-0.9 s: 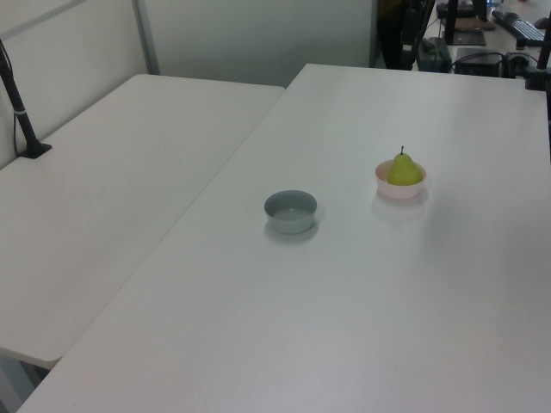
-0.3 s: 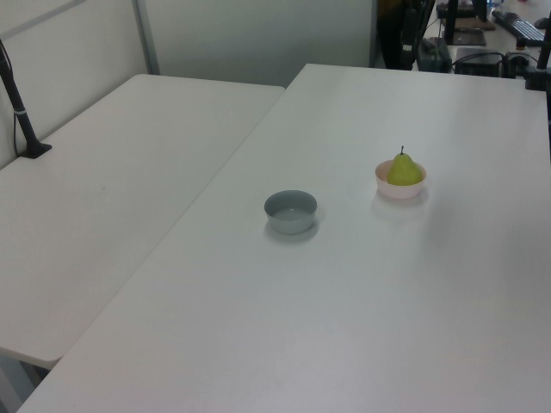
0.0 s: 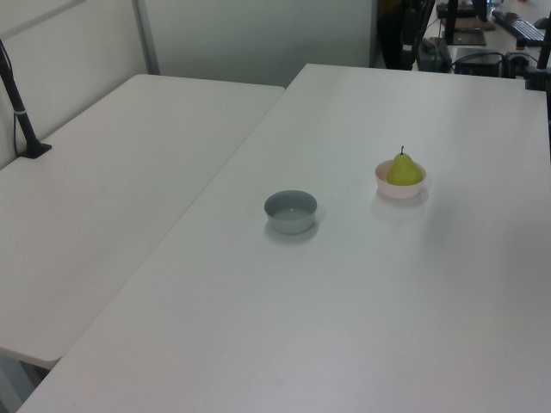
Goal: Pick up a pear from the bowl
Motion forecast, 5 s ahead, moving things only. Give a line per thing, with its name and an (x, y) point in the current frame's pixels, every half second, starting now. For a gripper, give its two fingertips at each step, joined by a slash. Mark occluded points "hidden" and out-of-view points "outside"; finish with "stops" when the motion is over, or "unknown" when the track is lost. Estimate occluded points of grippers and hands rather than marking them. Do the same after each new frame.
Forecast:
green pear: (404, 170) (404, 170) (404, 170) (404, 170) (404, 170) (404, 170) (404, 170) (403, 171) (403, 163) (402, 126) (401, 89)
gripper: (413, 50)/(406, 63) (412, 51)/(412, 65) (414, 67)/(418, 82) (413, 101)/(417, 118) (410, 129)/(414, 147) (406, 149)/(411, 167) (406, 160)/(409, 174) (403, 164)/(405, 174) (402, 154)/(405, 164) (403, 120)/(405, 130) (399, 81)/(400, 90)

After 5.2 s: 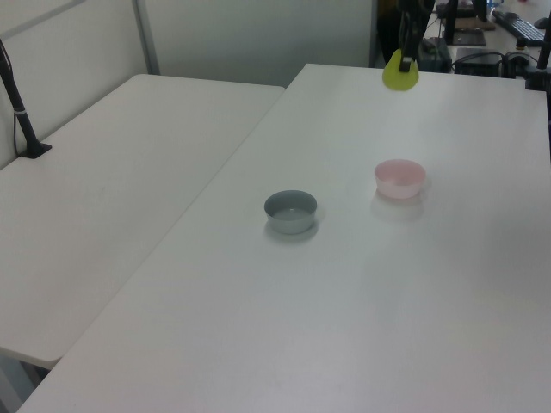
green pear: (400, 72) (422, 74) (425, 95) (419, 114) (417, 121) stops
gripper: (403, 62)/(404, 71) (423, 63)/(427, 71) (423, 86)/(425, 94) (421, 107)/(422, 115) (418, 113)/(419, 121) (419, 110)/(419, 119) (420, 87)/(417, 102) (430, 48)/(426, 62) (458, 16)/(450, 28) (433, 30)/(422, 43) (412, 43)/(403, 57)

